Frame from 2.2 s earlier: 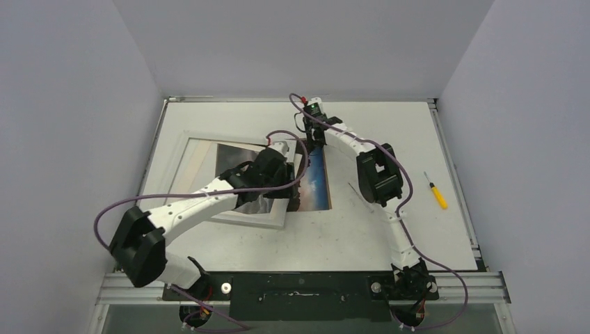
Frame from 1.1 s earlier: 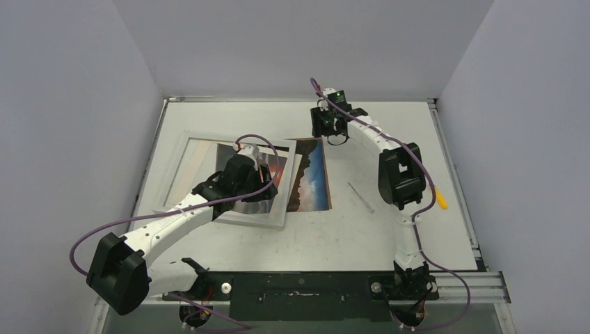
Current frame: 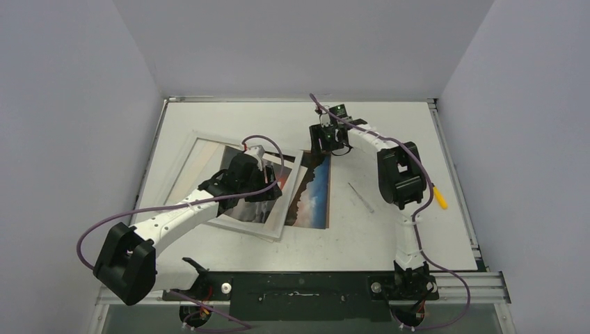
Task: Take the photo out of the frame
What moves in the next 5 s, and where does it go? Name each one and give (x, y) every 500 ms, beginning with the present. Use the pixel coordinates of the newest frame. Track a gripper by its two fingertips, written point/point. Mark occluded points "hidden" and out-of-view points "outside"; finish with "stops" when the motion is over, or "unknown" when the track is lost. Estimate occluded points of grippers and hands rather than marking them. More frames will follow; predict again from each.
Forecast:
sunset photo print: (273, 186) (273, 186) (273, 186) (273, 186) (273, 186) (273, 186) (272, 186) (272, 186) (285, 179) (344, 149) (377, 157)
robot's right gripper: (313, 153)/(327, 150) (320, 149)/(334, 145) (318, 158)/(330, 155) (316, 159)/(331, 155) (316, 158)/(330, 155) (311, 160)/(323, 158) (307, 164)/(319, 165) (307, 178)/(314, 179) (315, 168)/(316, 169) (376, 125)/(378, 126) (417, 150)/(419, 152)

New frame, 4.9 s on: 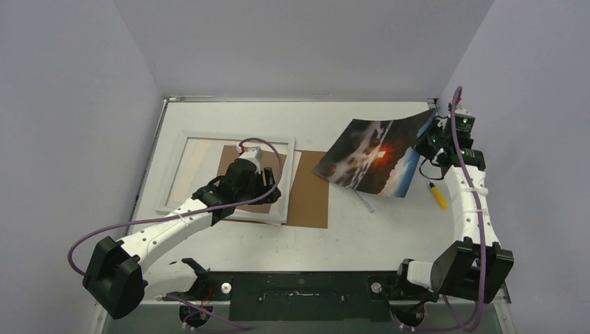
sunset photo print: (377, 156) (378, 168) (379, 180) (380, 185) (380, 185) (383, 182) (388, 177) (392, 172) stops
white picture frame: (230, 175) (230, 175) (230, 175) (230, 175) (230, 175) (230, 176) (231, 176) (231, 176) (231, 176) (231, 176) (243, 183)
brown backing board: (272, 185) (272, 185) (272, 185) (272, 185) (272, 185) (272, 185) (272, 185) (272, 185) (272, 185) (272, 185) (251, 185)
robot's left gripper: (264, 193)/(279, 193) (265, 194)/(281, 193) (252, 186)/(272, 183) (250, 181)/(271, 178) (242, 182)/(263, 177) (235, 189)/(255, 182) (225, 183)/(244, 174) (174, 158)/(199, 144) (152, 163)/(177, 151) (168, 169)/(190, 159) (184, 166)/(205, 158)
robot's right gripper: (413, 144)/(415, 145) (413, 185)/(420, 193) (433, 163)/(452, 186) (342, 168)/(370, 170) (328, 199)/(350, 186) (343, 178)/(367, 169) (333, 164)/(357, 159) (315, 167)/(339, 168) (319, 176)/(339, 182) (312, 174)/(330, 181) (292, 171)/(308, 180)

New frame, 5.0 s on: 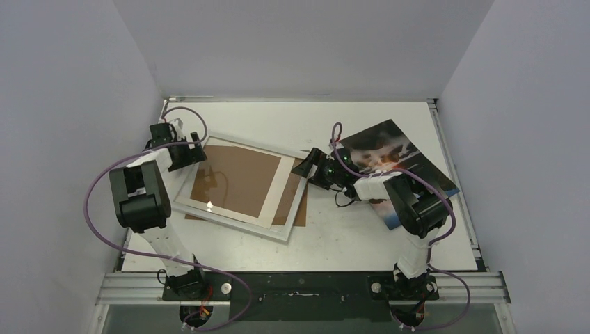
white picture frame: (244, 184) (245, 185) (245, 185) (245, 185) (251, 187) (256, 188) (258, 188) (261, 188) (268, 179) (275, 172) (283, 170)
brown backing board: (250, 185) (253, 186) (254, 186) (254, 186) (259, 186) (264, 186) (266, 186) (267, 185) (274, 177) (279, 171) (286, 170)
cream mat board: (237, 181) (238, 183) (238, 183) (238, 183) (242, 187) (247, 188) (248, 188) (250, 187) (254, 179) (260, 171) (267, 170)
robot's left gripper: (184, 166)/(206, 158) (179, 168)/(202, 157) (162, 167)/(184, 154) (179, 179)/(201, 167) (189, 201)/(207, 183) (187, 211)/(204, 190) (184, 219)/(201, 197) (195, 219)/(213, 198) (203, 211)/(221, 191) (210, 184)/(227, 166) (217, 189)/(235, 171)
robot's right gripper: (292, 171)/(308, 180) (297, 174)/(315, 182) (295, 168)/(315, 175) (291, 170)/(310, 176) (295, 157)/(314, 163) (316, 174)/(337, 178) (316, 179)/(335, 183) (312, 180)/(330, 185) (317, 172)/(336, 179) (321, 165)/(341, 173) (332, 172)/(344, 174)

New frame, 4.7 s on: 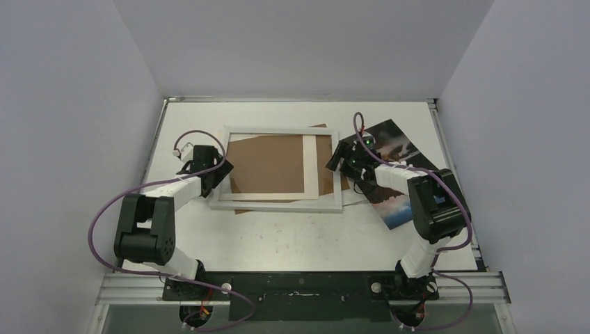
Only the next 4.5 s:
robot's left gripper: (213, 187)/(230, 168) (215, 188)/(233, 169) (219, 199)/(239, 181) (218, 194)/(239, 179) (230, 199)/(251, 185) (209, 182)/(234, 170) (204, 175)/(230, 166) (183, 175)/(210, 164) (192, 176)/(219, 172) (193, 170)/(219, 167)
robot's right gripper: (326, 167)/(344, 174) (334, 174)/(343, 175) (333, 155)/(340, 156) (329, 154)/(338, 155) (323, 149)/(347, 152) (347, 136)/(374, 139) (377, 158)/(406, 160) (383, 170)/(410, 173) stops

